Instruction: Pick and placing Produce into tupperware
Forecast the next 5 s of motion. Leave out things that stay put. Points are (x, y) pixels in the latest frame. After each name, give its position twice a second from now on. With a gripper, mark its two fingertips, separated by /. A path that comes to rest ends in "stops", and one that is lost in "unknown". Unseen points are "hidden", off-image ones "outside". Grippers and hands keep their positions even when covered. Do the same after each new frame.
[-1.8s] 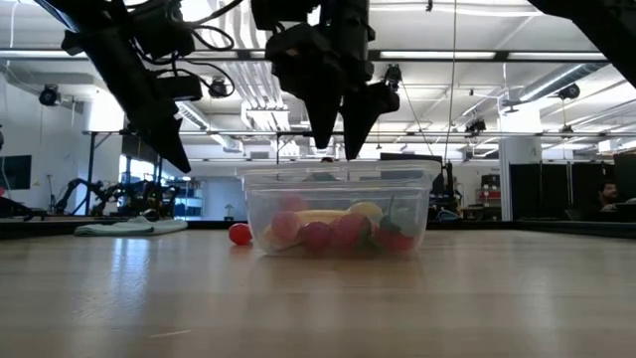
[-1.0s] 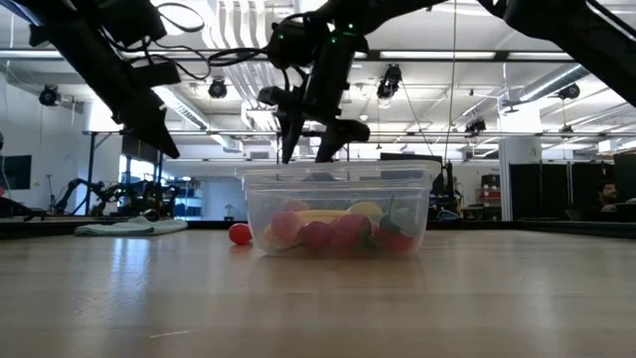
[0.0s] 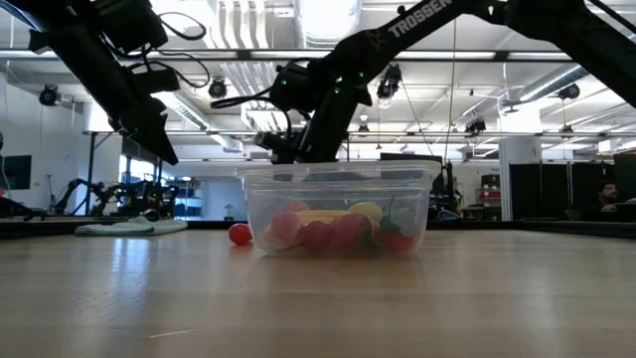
robot's left gripper: (168, 157)/(175, 161) (176, 162)/(180, 163) (216, 170)/(210, 165) (259, 182)/(245, 187) (292, 193)/(278, 204) (300, 210)/(282, 222) (305, 222)/(286, 234) (302, 232)/(283, 243) (295, 237)/(283, 243) (294, 233)/(288, 238) (309, 154)/(307, 156)
robot's right gripper: (275, 208)/(304, 219) (266, 184)/(294, 196) (335, 141)/(355, 145) (378, 106)/(395, 111) (451, 73)/(475, 78) (483, 92)/(512, 91) (489, 102)/(520, 99) stops

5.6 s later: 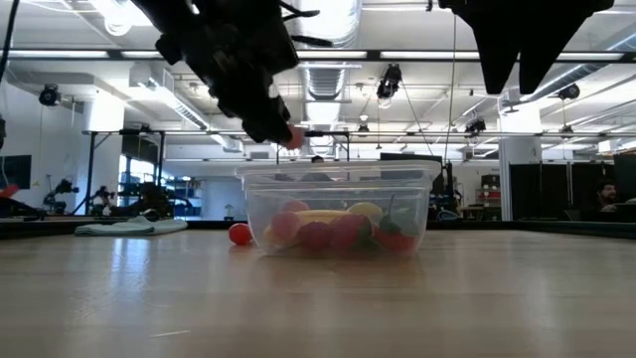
small pink peach: (291, 137) (307, 203) (308, 203) (308, 203) (308, 203) (308, 203) (308, 203) (308, 203) (308, 203) (303, 205) (296, 208)
red strawberry: hidden hidden hidden hidden hidden hidden hidden (286, 191) (297, 131) (316, 140) (333, 204)
robot's left gripper: (294, 146)/(289, 140) (303, 147)/(300, 141) (271, 191)/(273, 186) (281, 217)/(280, 218) (295, 217)/(291, 219) (291, 224)/(285, 228) (290, 227)/(285, 233) (291, 224)/(288, 227) (313, 120)/(309, 112) (304, 153)/(301, 143) (285, 152)/(286, 150)
robot's right gripper: (496, 95)/(526, 94) (488, 95)/(518, 94) (485, 95)/(518, 94) (484, 95)/(519, 94) (484, 96)/(520, 95) (491, 107)/(526, 103) (492, 108)/(527, 104) (492, 108)/(528, 104) (493, 108)/(527, 104) (499, 106)/(531, 103) (509, 104)/(543, 101)

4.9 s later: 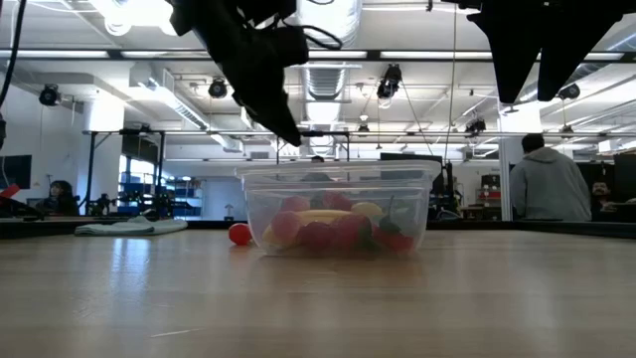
small pink peach: (296, 208) (294, 208) (293, 208) (292, 208) (292, 208) (292, 208) (292, 208) (292, 208) (290, 208) (286, 209) (283, 210)
large red strawberry: hidden hidden hidden hidden hidden hidden (287, 189) (301, 147) (310, 144) (316, 166) (322, 189)
robot's left gripper: (298, 145)/(297, 140) (273, 177)/(262, 181) (270, 216)/(259, 223) (267, 230)/(255, 237) (266, 231)/(255, 237) (268, 228)/(262, 231) (292, 171)/(287, 169) (299, 135)/(286, 126) (313, 145)/(302, 131) (253, 189)/(229, 190) (261, 217)/(234, 223)
robot's right gripper: (508, 103)/(543, 101) (510, 108)/(547, 104) (512, 114)/(551, 109) stops

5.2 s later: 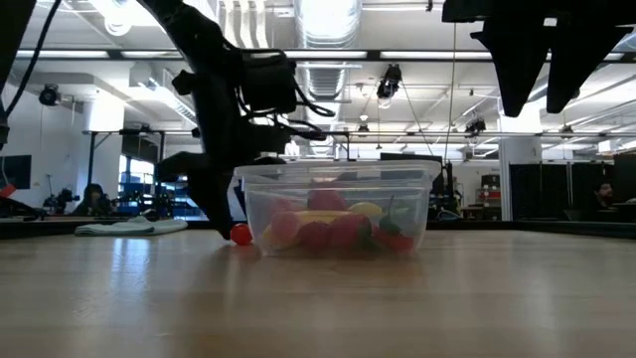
dark purple cherry: hidden hidden (266, 180) (293, 109) (268, 195) (264, 212) stops
bright red cherry: (241, 234) (241, 234) (241, 234) (241, 234) (241, 234) (241, 234) (241, 234) (243, 234) (246, 234) (249, 234) (265, 180)
robot's left gripper: (256, 232)/(230, 238) (251, 237)/(237, 241) (262, 209)/(255, 212) (312, 87)/(304, 84) (308, 135)/(294, 120) (260, 166)/(243, 164) (252, 207)/(237, 204) (250, 224)/(237, 222) (246, 243)/(235, 243) (250, 242)/(245, 242) (265, 204)/(263, 206)
robot's right gripper: (514, 117)/(552, 113) (515, 119)/(553, 114) (515, 119)/(553, 115) (516, 121)/(556, 116) (510, 121)/(551, 119) (508, 121)/(549, 119) (510, 127)/(552, 125) (512, 129)/(553, 126) stops

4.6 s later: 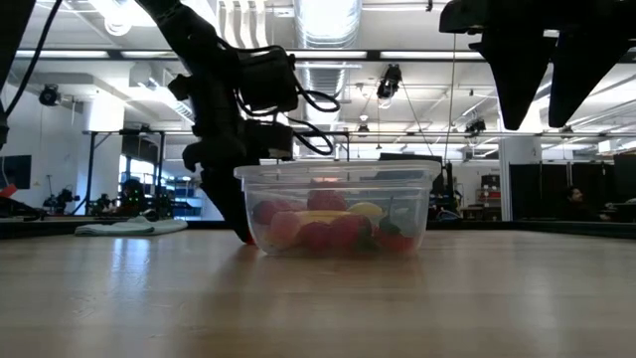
bright red cherry: (249, 234) (268, 167) (302, 112) (308, 179) (310, 206) stops
robot's left gripper: (251, 242)/(247, 241) (274, 179)/(273, 179) (309, 118)/(303, 108) (315, 137)/(309, 113) outside outside (179, 15)/outside (149, 21)/outside (151, 59)/(141, 22) (153, 128)/(149, 95) (151, 151)/(149, 121)
robot's right gripper: (514, 131)/(555, 127) (514, 131)/(555, 127) (514, 131)/(554, 127) (516, 131)/(556, 128) (527, 96)/(555, 95) outside outside/(373, 16) outside outside outside/(533, 6) outside/(523, 39)

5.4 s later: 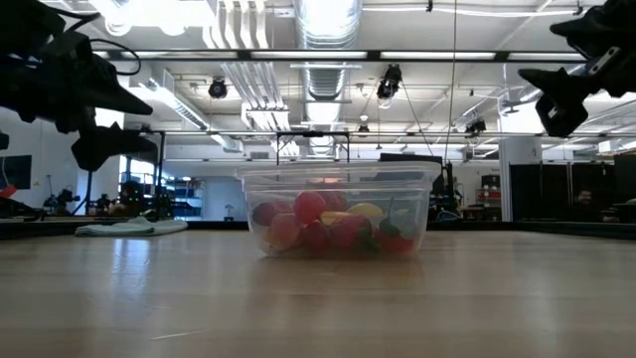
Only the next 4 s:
robot's right gripper: (550, 31)/(520, 71) (550, 45)/(520, 83) stops

